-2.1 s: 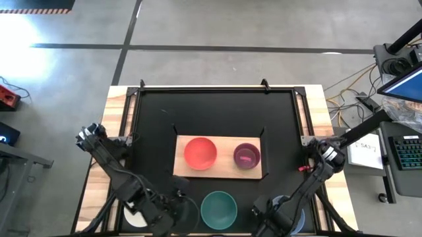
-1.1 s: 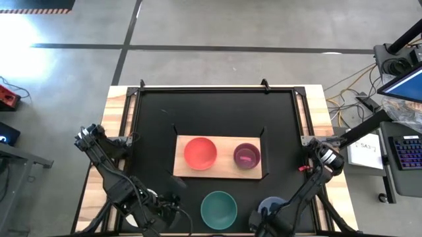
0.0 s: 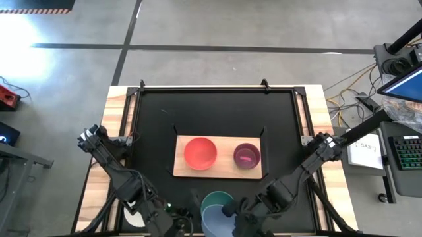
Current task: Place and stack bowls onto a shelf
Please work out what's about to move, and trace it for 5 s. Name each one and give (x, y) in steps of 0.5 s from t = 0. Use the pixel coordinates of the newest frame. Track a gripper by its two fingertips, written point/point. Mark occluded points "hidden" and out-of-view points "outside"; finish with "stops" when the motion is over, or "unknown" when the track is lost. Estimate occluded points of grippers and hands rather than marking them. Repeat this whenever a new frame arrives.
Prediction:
blue bowl: (220, 223) (217, 218) (214, 211) (211, 207) (211, 201) (211, 179) (205, 148) (197, 144) (198, 151) (198, 149) (198, 144)
left gripper: (183, 215)/(196, 223) (192, 211)/(203, 218) (190, 211)/(201, 216) (190, 210)/(198, 214) (193, 206)/(198, 207) (196, 183)/(200, 184) (193, 155)/(197, 156) (187, 152)/(191, 153) (187, 157)/(191, 157) (187, 155)/(191, 156) (187, 152)/(191, 153)
right gripper: (233, 228)/(237, 230) (230, 221)/(234, 223) (228, 215)/(232, 217) (225, 210)/(232, 213) (223, 203)/(235, 208) (227, 182)/(240, 187) (238, 156)/(251, 159) (243, 154)/(256, 157) stops

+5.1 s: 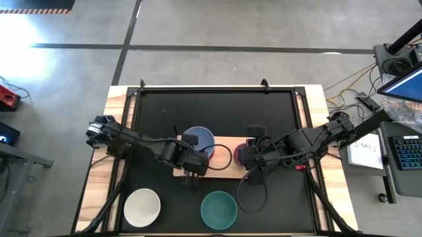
green bowl: (219, 210) (219, 210) (219, 210) (219, 210) (219, 210) (219, 210) (219, 210) (219, 210) (217, 205) (212, 180) (199, 141)
left gripper: (187, 151)/(191, 152) (186, 152)/(192, 153) (183, 152)/(194, 153) (183, 173)/(196, 176) (187, 207)/(200, 213) (195, 213)/(207, 219) (199, 215)/(210, 219) (203, 217)/(207, 218) (202, 214)/(206, 215) (198, 191)/(202, 192) (185, 148)/(189, 149)
right gripper: (243, 154)/(256, 157) (243, 154)/(256, 157) (243, 154)/(256, 157) (243, 154)/(256, 157) (246, 159)/(259, 161) (249, 163)/(262, 166) (249, 163)/(262, 166) (249, 163)/(262, 166) (249, 163)/(262, 166) (251, 162)/(264, 165) (253, 161)/(266, 163)

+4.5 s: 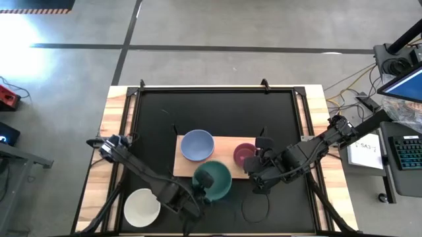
green bowl: (212, 180) (199, 141) (195, 136) (197, 142) stops
white bowl: (142, 207) (142, 207) (142, 207) (142, 207) (142, 207) (142, 207) (142, 207) (142, 207) (142, 207) (142, 207) (163, 225)
left gripper: (198, 191)/(202, 192) (185, 148)/(189, 149) (181, 141)/(185, 141) (183, 146)/(188, 146) (182, 149)/(188, 149) (171, 160)/(182, 162) (153, 199)/(165, 201) (149, 207)/(161, 210) (144, 215)/(156, 218) (148, 219)/(152, 220) (154, 230)/(158, 232)
right gripper: (251, 162)/(264, 165) (253, 161)/(266, 163) (258, 158)/(272, 161) stops

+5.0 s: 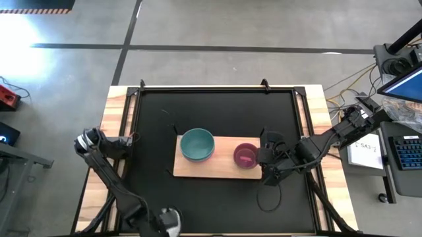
white bowl: (163, 225) (197, 220) (214, 220) (219, 218) (225, 212) (230, 211) (232, 210) (236, 207) (228, 184) (216, 157) (207, 141)
left gripper: (154, 230)/(158, 232) (181, 229)/(185, 228) (194, 231)/(198, 228) (199, 227)/(203, 224) (205, 217)/(209, 216) (211, 214)/(215, 213) (210, 212)/(218, 212) (210, 201)/(222, 200) (202, 185)/(211, 181) (191, 168)/(196, 161) (183, 157)/(185, 149)
right gripper: (261, 157)/(274, 159) (248, 191)/(257, 201) (237, 210)/(245, 219) (233, 214)/(243, 222) (237, 216)/(245, 222) (245, 219)/(249, 221) (246, 222)/(249, 223) (247, 219)/(251, 221) (237, 196)/(239, 199) (224, 169)/(223, 173) (214, 152)/(212, 157)

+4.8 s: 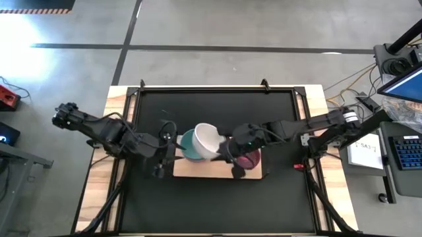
white bowl: (208, 141) (204, 141) (199, 141) (199, 139) stops
left gripper: (184, 157)/(187, 149) (181, 157)/(183, 148) (178, 157)/(180, 147) (178, 157)/(180, 147) (178, 157)/(180, 147) (178, 157)/(180, 147) (178, 157)/(180, 147) (177, 157)/(179, 147) (177, 157)/(179, 147) (177, 157)/(179, 147) (169, 159)/(172, 150)
right gripper: (216, 152)/(214, 158) (211, 151)/(211, 156) (206, 150)/(208, 154) (206, 148)/(208, 152) (206, 147)/(208, 151) (206, 147)/(207, 151) (206, 148)/(207, 152) (206, 148)/(207, 152) (201, 146)/(205, 154) (202, 145)/(203, 155) (211, 147)/(211, 155)

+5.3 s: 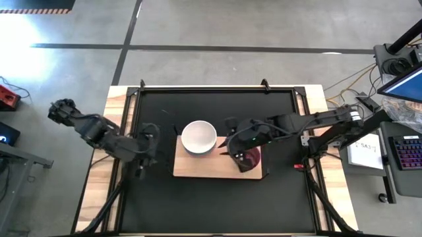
left gripper: (162, 162)/(165, 152) (165, 170)/(167, 161) (170, 178)/(172, 170) stops
right gripper: (218, 147)/(220, 154) (235, 149)/(237, 155) (244, 156)/(246, 164) (248, 159)/(250, 166) (253, 159)/(255, 166) (256, 159)/(258, 165) (258, 158)/(261, 165) (261, 157)/(263, 164) (269, 149)/(272, 157) (275, 136)/(277, 144) (271, 129)/(272, 136)

